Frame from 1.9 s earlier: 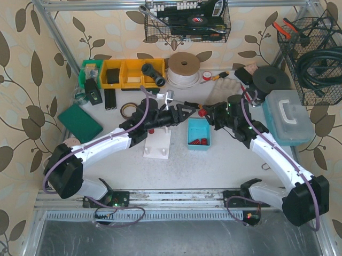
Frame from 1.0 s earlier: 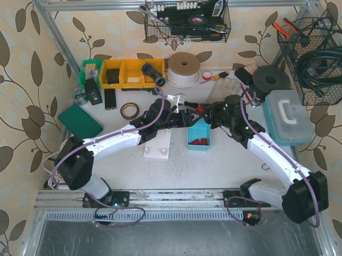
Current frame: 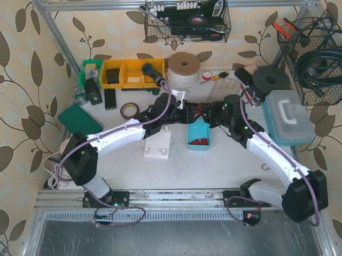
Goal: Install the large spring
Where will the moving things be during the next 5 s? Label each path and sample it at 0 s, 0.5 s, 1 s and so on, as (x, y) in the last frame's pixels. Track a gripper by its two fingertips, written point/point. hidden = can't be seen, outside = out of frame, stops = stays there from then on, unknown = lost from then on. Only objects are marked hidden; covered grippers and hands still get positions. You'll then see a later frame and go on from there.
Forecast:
large red spring: (199, 110) (198, 110) (197, 111) (193, 112) (180, 119) (163, 115) (165, 122) (165, 123) (164, 124) stops
robot's left gripper: (195, 113)/(203, 113) (196, 112)/(203, 112) (196, 111)/(201, 111) (192, 114)/(197, 114) (176, 120)/(182, 122) (158, 117)/(164, 118) (161, 123)/(166, 125) (162, 123)/(167, 125) (161, 125)/(167, 126) stops
robot's right gripper: (200, 105)/(200, 111) (200, 105)/(200, 111) (199, 105)/(199, 111) (195, 100)/(198, 116) (199, 105)/(209, 117) (184, 115)/(200, 119) (187, 125)/(202, 126) (185, 123)/(202, 125) (187, 120)/(203, 124) stops

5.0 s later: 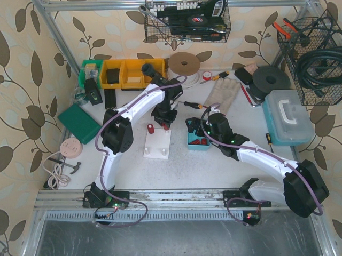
large red spring: (166, 126) (165, 129) (165, 131) (164, 133) (164, 132) (164, 132) (164, 132) hidden (164, 132) stops
large red spring: (195, 143) (195, 143) (195, 143) (195, 143) (195, 143) (195, 143) (195, 143) (195, 143) (193, 142) (188, 139) (185, 137)
large red spring: (204, 142) (204, 142) (204, 142) (204, 142) (204, 142) (204, 142) (204, 142) (204, 142) (202, 142) (196, 142) (192, 142)
robot's left gripper: (163, 126)/(169, 128) (163, 128)/(169, 130) (162, 132)/(167, 133) (160, 133)/(167, 135) (158, 130)/(169, 134) (157, 119)/(170, 121) (155, 135)/(166, 137) (156, 130)/(166, 131) stops
robot's right gripper: (187, 120)/(203, 124) (187, 120)/(203, 124) (186, 121)/(202, 125) (185, 123)/(201, 126) (185, 124)/(201, 127) (201, 109)/(218, 111) (197, 123)/(212, 116) (197, 120)/(209, 110) (195, 123)/(205, 113) (197, 123)/(202, 119) (207, 126)/(208, 126)

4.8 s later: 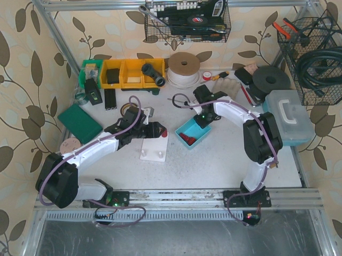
large red spring: (184, 137) (187, 136) (190, 135) (190, 135) (190, 136) (192, 138) (194, 138) (196, 135) (201, 121) (200, 111) (199, 109)
small turquoise bin: (193, 132) (198, 135) stops
robot's left gripper: (155, 129)/(165, 129) (155, 129)/(164, 129) (155, 131)/(165, 130) (154, 130)/(165, 129) (153, 129)/(164, 128) (153, 129)/(164, 128) (153, 129)/(164, 128) (153, 129)/(164, 128) (165, 126)/(174, 125) (180, 118)/(189, 116) (191, 112)/(200, 110)
robot's right gripper: (202, 123)/(203, 123) (211, 130)/(212, 130) (213, 135)/(222, 133) (199, 126)/(208, 124) (187, 132)/(196, 131) (187, 135)/(196, 134) (189, 134)/(197, 133) (193, 131)/(198, 131) (200, 115)/(204, 118) (200, 105)/(201, 109) (201, 100)/(201, 105)

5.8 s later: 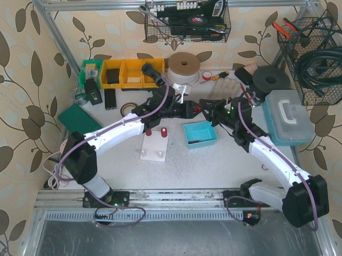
large red spring: (197, 109) (190, 110) (181, 113) (169, 121) (155, 134) (140, 146) (141, 149) (143, 151) (147, 152) stops
robot's left gripper: (197, 108)/(203, 108) (197, 110)/(202, 110) (177, 115)/(182, 116) (144, 136)/(151, 137) (135, 152)/(141, 153) (138, 149)/(144, 150) (138, 152)/(144, 153) (141, 153)/(147, 154) (144, 153)/(150, 154) (143, 153)/(151, 154) (142, 143)/(156, 144)
robot's right gripper: (201, 101)/(201, 106) (201, 102)/(201, 108) (199, 99)/(205, 112) (186, 118)/(200, 124) (189, 118)/(204, 123) (190, 118)/(205, 123) (191, 118)/(205, 124) (191, 119)/(205, 124) (192, 123)/(207, 127) (192, 126)/(207, 129) (192, 129)/(207, 130)

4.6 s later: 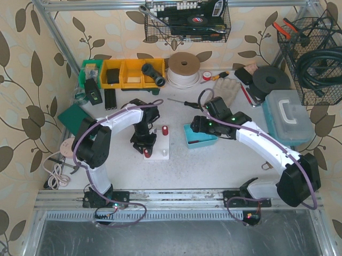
large red spring: (193, 143) (193, 143) (193, 143) (194, 144) (196, 143) (199, 141) (199, 142) (198, 142) (199, 140) (199, 133) (199, 127)
robot's left gripper: (143, 153)/(151, 154) (143, 142)/(157, 144) (139, 143)/(152, 143) (141, 137)/(154, 136) (141, 136)/(153, 135) (141, 136)/(154, 135) (141, 136)/(153, 135) (141, 135)/(153, 134) (140, 135)/(153, 134) (141, 135)/(153, 134) (158, 137)/(168, 136)
robot's right gripper: (191, 126)/(207, 128) (192, 129)/(207, 130) (189, 136)/(204, 134) (191, 144)/(205, 140) (192, 141)/(206, 137) (191, 132)/(207, 129) (192, 143)/(205, 139) (190, 148)/(205, 143) (195, 143)/(204, 141) (194, 133)/(204, 131) (193, 122)/(202, 126)

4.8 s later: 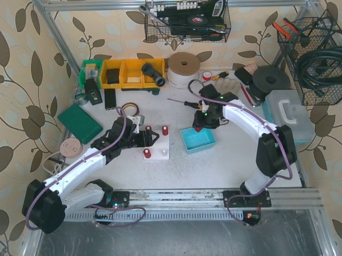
large red spring: (199, 127) (198, 127) (198, 140) (196, 139) (198, 139) (198, 140) (199, 140) (200, 140) (199, 135) (197, 121) (196, 111)
robot's left gripper: (148, 137)/(159, 136) (163, 130)/(172, 129) (152, 137)/(163, 137) (152, 138)/(163, 138) (152, 138)/(164, 138) (153, 137)/(164, 138) (153, 138)/(164, 139) (153, 139)/(164, 139) (154, 139)/(165, 139) (169, 122)/(179, 123) (185, 116)/(196, 118)
robot's right gripper: (194, 126)/(204, 127) (192, 122)/(201, 127) (193, 138)/(203, 139) (191, 139)/(202, 137) (190, 132)/(205, 132) (194, 137)/(205, 141) (196, 137)/(205, 141) (198, 138)/(203, 140) (197, 131)/(202, 133) (195, 119)/(198, 124) (196, 106)/(196, 111)

